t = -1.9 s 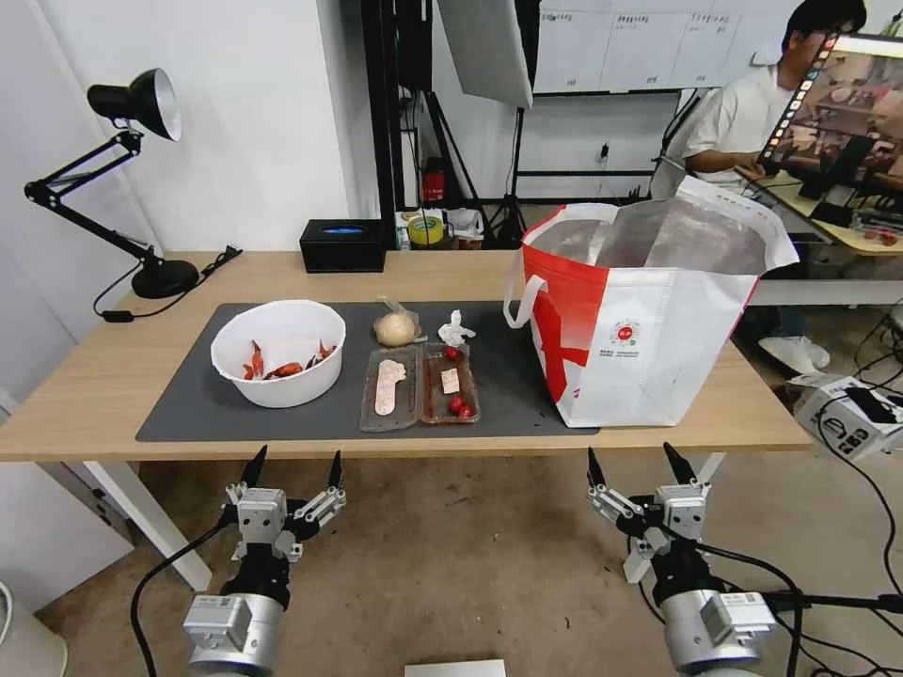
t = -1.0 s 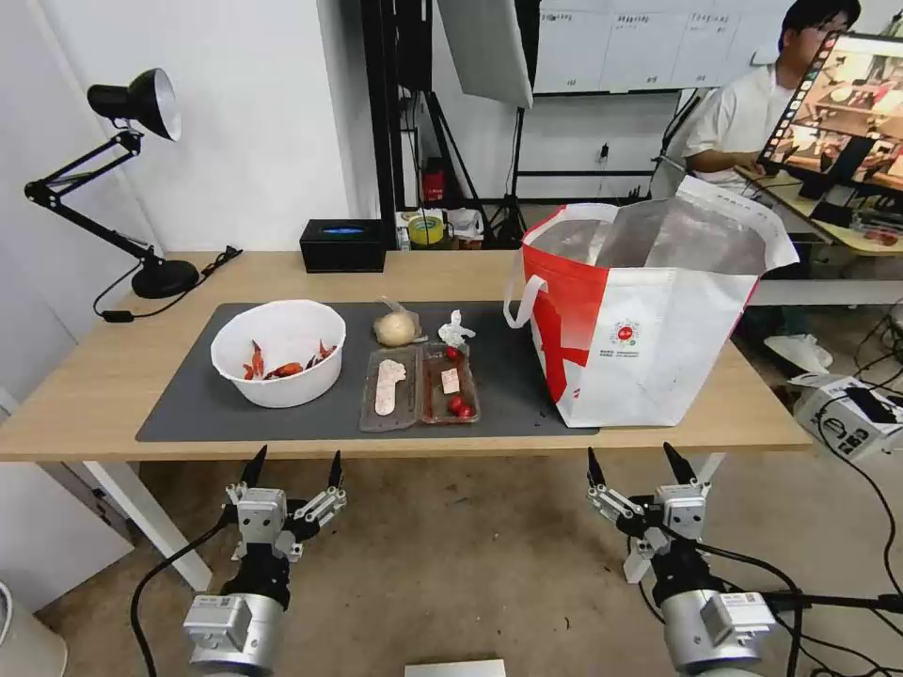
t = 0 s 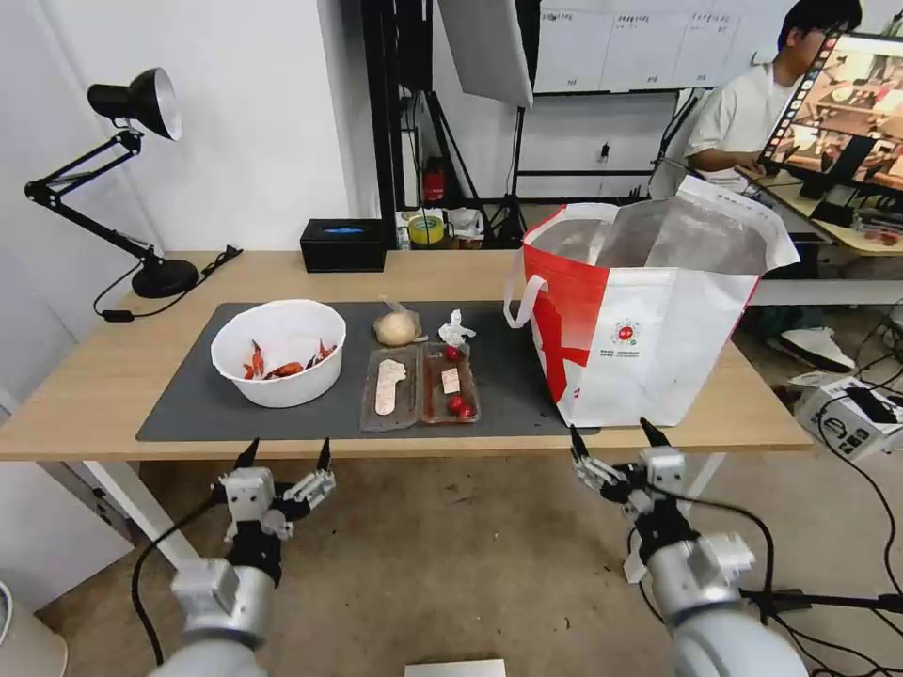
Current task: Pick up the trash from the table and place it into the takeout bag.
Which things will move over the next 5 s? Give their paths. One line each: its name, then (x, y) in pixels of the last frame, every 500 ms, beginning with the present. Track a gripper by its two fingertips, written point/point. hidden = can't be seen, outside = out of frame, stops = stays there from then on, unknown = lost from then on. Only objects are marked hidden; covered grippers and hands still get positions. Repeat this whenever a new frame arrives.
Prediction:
robot's left gripper: (255, 444)/(329, 441) (252, 424)/(317, 413) (283, 429)/(340, 411) (337, 424)/(381, 397) (369, 431)/(406, 396) (383, 436)/(421, 401) (399, 439)/(438, 404) (405, 435)/(444, 399) (413, 433)/(451, 397) (408, 435)/(446, 399) (403, 433)/(439, 396)
robot's right gripper: (643, 423)/(573, 429) (606, 380)/(545, 393) (590, 367)/(533, 388) (565, 374)/(511, 397) (559, 375)/(505, 399) (562, 378)/(509, 401) (587, 374)/(530, 397) (581, 383)/(525, 400) (571, 413)/(517, 427) (569, 419)/(516, 433) (565, 424)/(512, 438)

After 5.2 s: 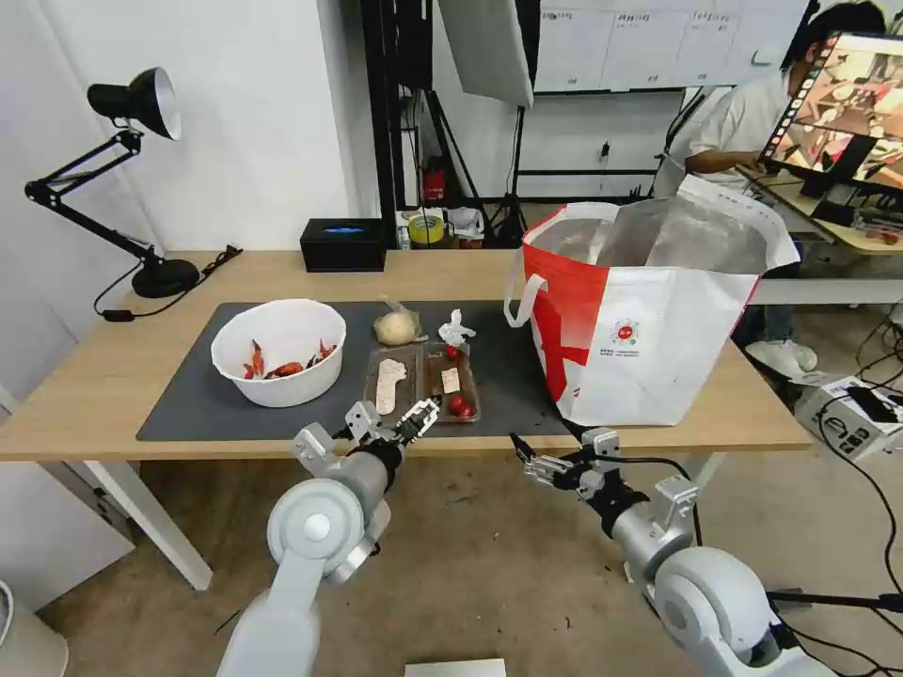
clear plastic clamshell box: (420, 386) (420, 386) (422, 382) (425, 377) (432, 375) (439, 374) (446, 377) stops
robot's left gripper: (405, 434)/(442, 397) (401, 431)/(437, 392) (396, 417)/(426, 375) (389, 396)/(417, 353) (393, 385)/(417, 342) (410, 380)/(435, 337) (440, 373)/(470, 334) (433, 343)/(474, 347) (440, 373)/(451, 379) (446, 391)/(447, 392) (454, 399)/(454, 399)
robot's right gripper: (566, 423)/(513, 437) (565, 426)/(512, 440) (565, 427)/(512, 440) (564, 427)/(511, 441) (565, 426)/(512, 439) (567, 427)/(514, 440) (583, 423)/(528, 437) (599, 412)/(544, 424) (571, 393)/(520, 402) (525, 394)/(482, 390) (515, 387)/(479, 371)

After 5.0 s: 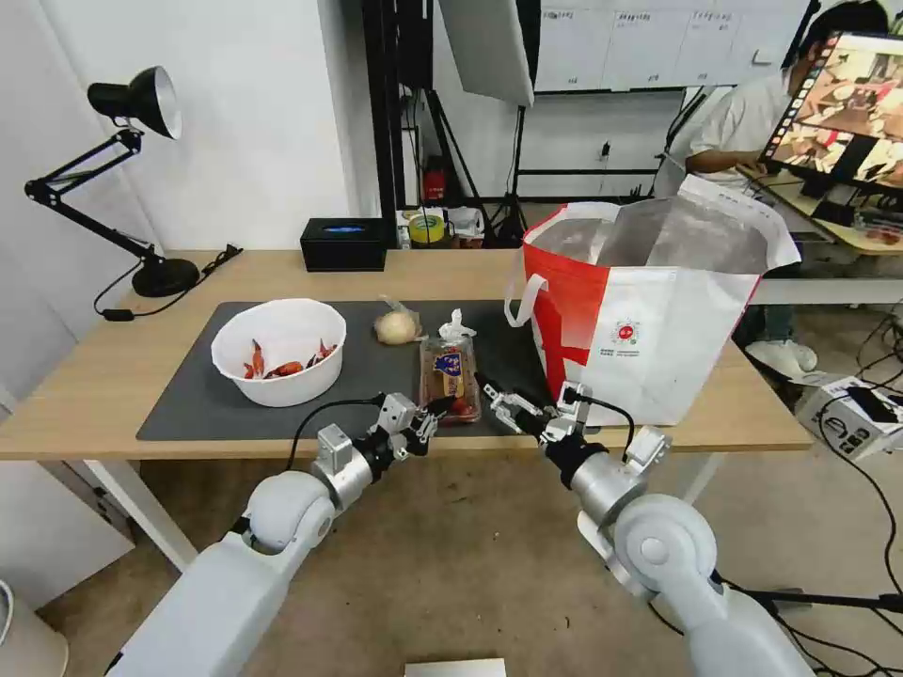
robot's left gripper: (454, 399)/(454, 399) (452, 396)/(452, 396) (447, 398)/(447, 398) (450, 397)/(450, 397) (448, 393)/(448, 393) (447, 391)/(447, 392) (447, 392)/(448, 392) (445, 386)/(445, 387) (438, 387)/(438, 387) (395, 382)/(395, 382) (358, 393)/(364, 395)
robot's right gripper: (515, 387)/(479, 372) (511, 369)/(473, 346) (495, 376)/(456, 350) (488, 366)/(447, 344) (477, 376)/(434, 358) (463, 374)/(420, 356) (459, 379)/(417, 361) (451, 378)/(431, 369) (446, 377)/(445, 377) (447, 373)/(447, 373) (461, 357)/(461, 357)

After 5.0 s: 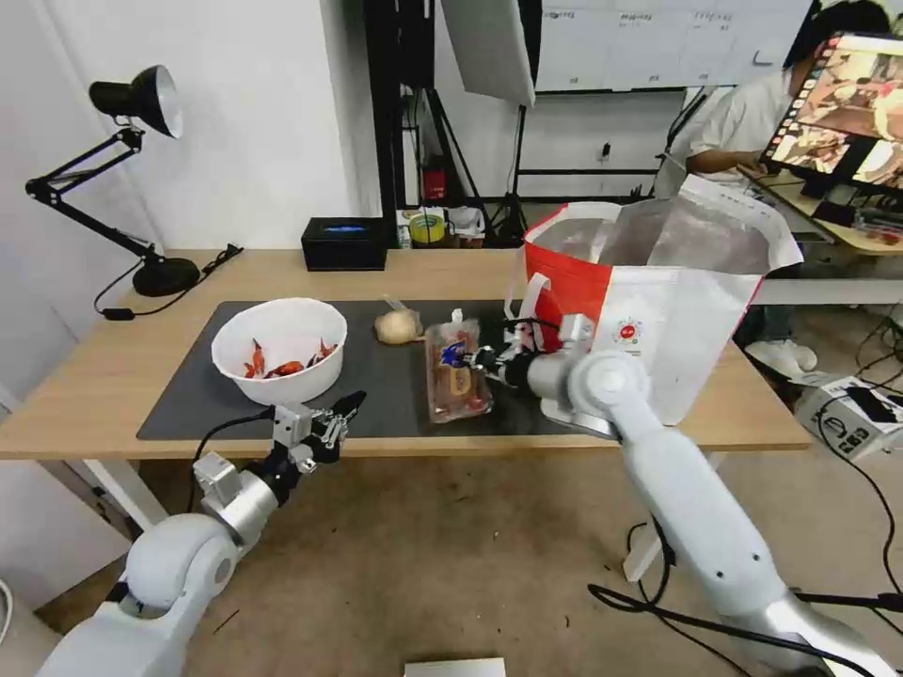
clear plastic clamshell box: (457, 371) (459, 295) (525, 194) (633, 169) (621, 203) (614, 226) hidden hidden hidden hidden hidden
robot's left gripper: (358, 393)/(364, 396) (286, 417)/(326, 421) (275, 423)/(331, 427) (286, 424)/(342, 429) (291, 424)/(346, 428) (289, 422)/(344, 425) (287, 422)/(343, 425) (280, 416)/(337, 418) (264, 424)/(323, 429) (259, 435)/(318, 441) (252, 445)/(312, 451)
robot's right gripper: (461, 357)/(461, 357) (456, 263)/(456, 263) (544, 173)/(544, 173) (662, 163)/(662, 163) (625, 209)/(625, 209) (619, 234)/(606, 218) (628, 242)/(596, 204) (615, 214)/(578, 170) (536, 283)/(481, 302) (562, 382)/(506, 399) (585, 425)/(526, 436)

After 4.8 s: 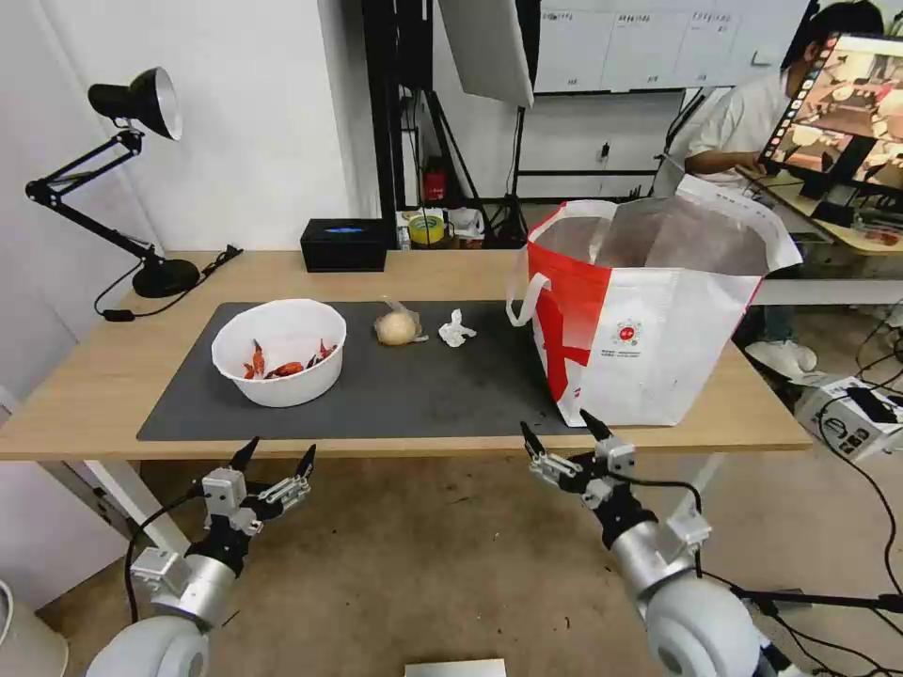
robot's right gripper: (581, 413)/(523, 426) (581, 430)/(522, 441) (580, 431)/(521, 441) (569, 423)/(512, 434) (530, 378)/(472, 390) (515, 350)/(458, 353) (512, 325)/(455, 325) (506, 318)/(452, 317) (504, 316)/(451, 314) (507, 307)/(456, 304) (498, 311)/(449, 309)

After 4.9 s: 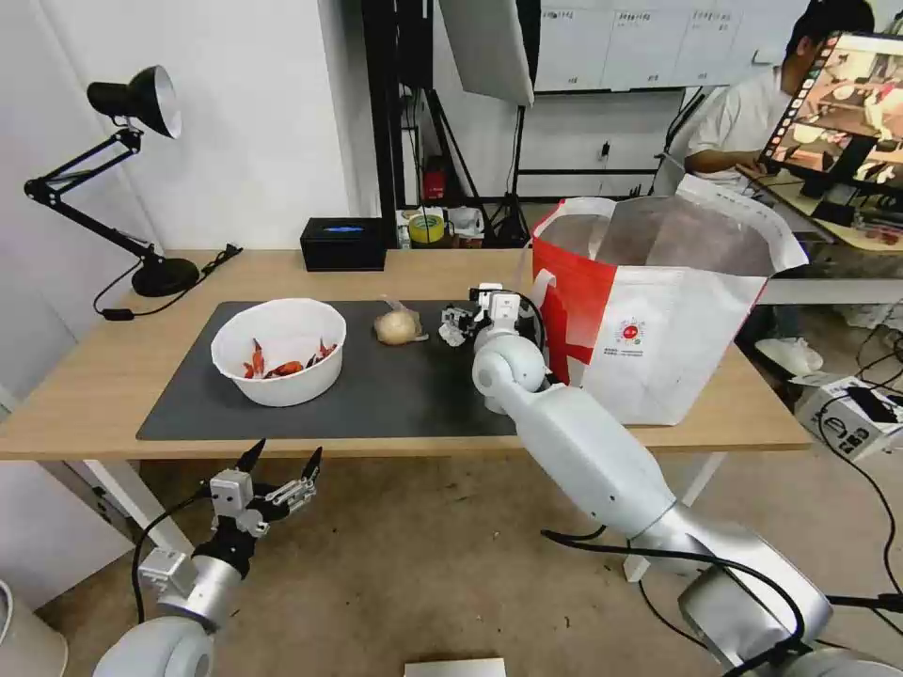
robot's right gripper: (500, 309)/(451, 307) (490, 311)/(441, 310) (491, 316)/(443, 317) (489, 323)/(441, 326) (486, 323)/(438, 327) (486, 327)/(439, 332) (486, 324)/(439, 330) (485, 324)/(439, 330) (476, 327)/(445, 332) (460, 330)/(456, 331) (460, 323)/(460, 323)

